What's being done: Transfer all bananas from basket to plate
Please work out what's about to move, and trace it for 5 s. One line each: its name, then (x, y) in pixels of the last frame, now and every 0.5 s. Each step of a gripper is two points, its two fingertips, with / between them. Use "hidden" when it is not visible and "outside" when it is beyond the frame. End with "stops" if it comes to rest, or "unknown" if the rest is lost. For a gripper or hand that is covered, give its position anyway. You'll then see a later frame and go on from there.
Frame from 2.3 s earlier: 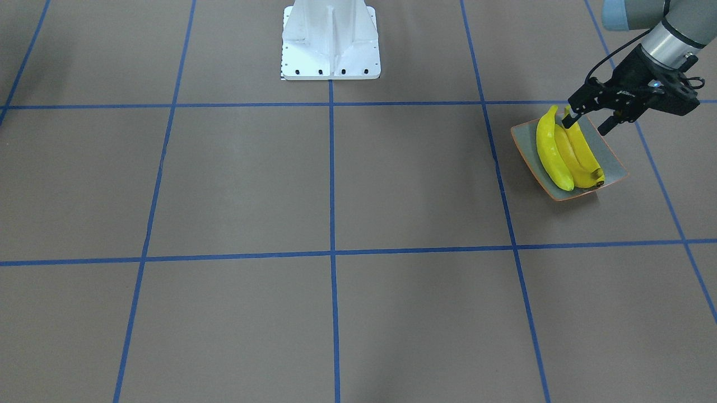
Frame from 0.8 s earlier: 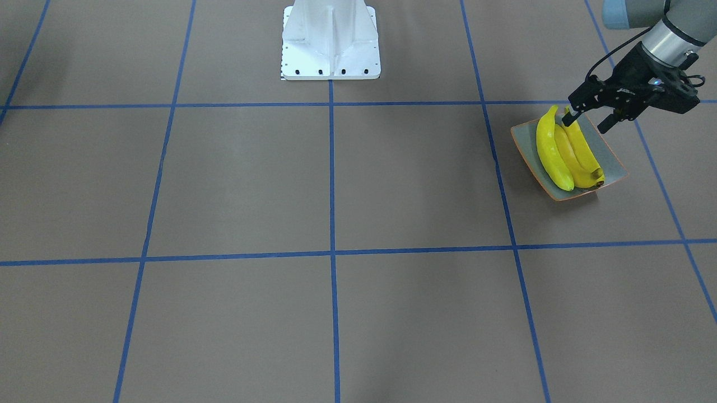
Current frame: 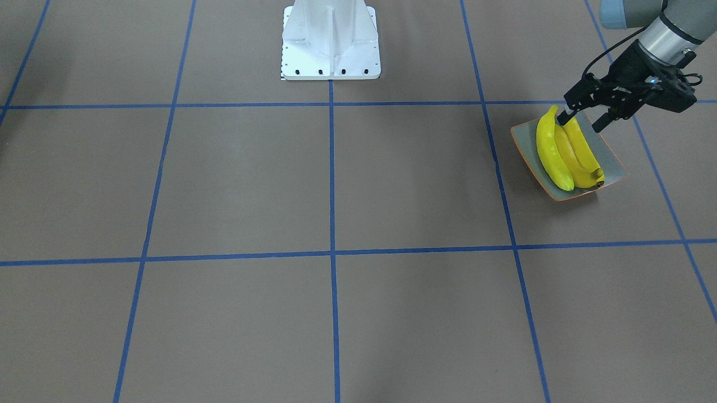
yellow banana: hidden hidden hidden hidden hidden (261, 158) (276, 151) (298, 142) (319, 133) (324, 131) (328, 128)
robot's left gripper: (593, 130)/(561, 123) (584, 134)/(553, 127) (534, 150)/(504, 143) (465, 157)/(434, 151) (409, 155)/(374, 147) (373, 154)/(340, 144) (365, 153)/(332, 143) (360, 154)/(328, 140) (355, 160)/(326, 142) (349, 157)/(319, 137) (341, 151)/(313, 131)
robot's right gripper: outside outside outside (40, 162)/(22, 167) (179, 152)/(161, 155) (250, 139)/(232, 142) (305, 133)/(288, 138) (322, 123)/(307, 127) (330, 107)/(315, 112) (336, 99)/(321, 104) (339, 102)/(324, 106)

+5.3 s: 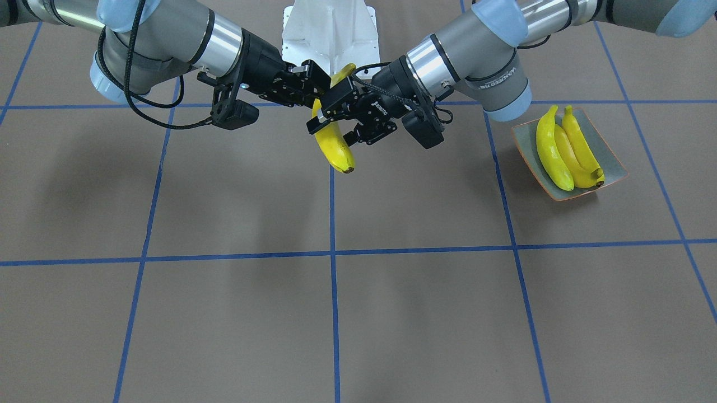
yellow banana: (332, 127) (332, 127) (332, 128) (345, 129) (416, 130) (487, 131) (554, 132) (589, 135) (619, 137) stops
robot's left gripper: (336, 147)/(310, 129) (329, 142)/(310, 129) (326, 141)/(313, 132) (327, 142)/(313, 133) (361, 142)/(348, 133) (474, 150)/(464, 144) (552, 150)/(542, 148) (595, 150)/(583, 150) (619, 148)/(606, 147) stops
robot's right gripper: (339, 104)/(324, 108) (339, 105)/(324, 110) (338, 105)/(324, 109) (341, 97)/(314, 106) (316, 94)/(286, 105) (249, 121)/(222, 132) (211, 141)/(184, 152) (194, 151)/(166, 162) (110, 154)/(77, 167) (45, 157)/(8, 170) (8, 164)/outside

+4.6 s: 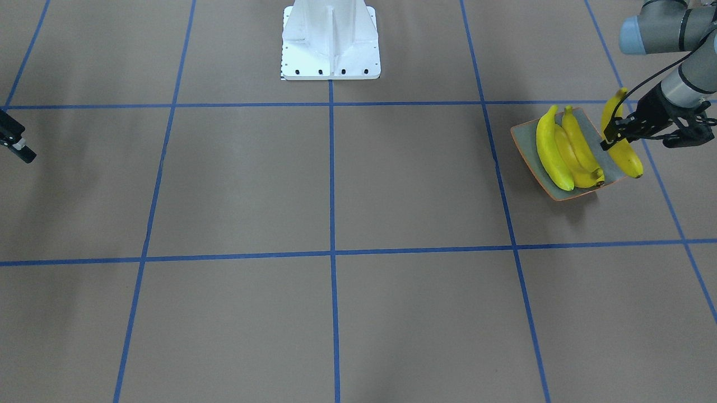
yellow banana: (618, 137) (613, 136) (608, 139) (602, 143) (597, 146) stops
robot's left gripper: (617, 147)/(603, 148) (613, 145)/(598, 146) (609, 145)/(594, 146) (607, 147)/(591, 149) (614, 145)/(582, 148) (609, 137)/(574, 138) (635, 129)/(595, 123) (695, 134)/(652, 125) (711, 140)/(670, 134) outside/(679, 132) outside/(696, 124)
robot's right gripper: (33, 160)/outside (3, 165)/outside outside outside outside outside outside outside outside outside outside

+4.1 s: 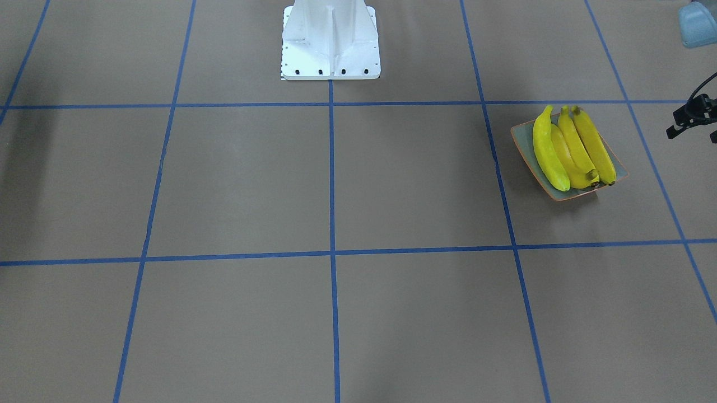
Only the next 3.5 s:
robot's left gripper: (710, 140)/(670, 135) outside/(682, 131) outside/(697, 124) outside/(697, 123) stops

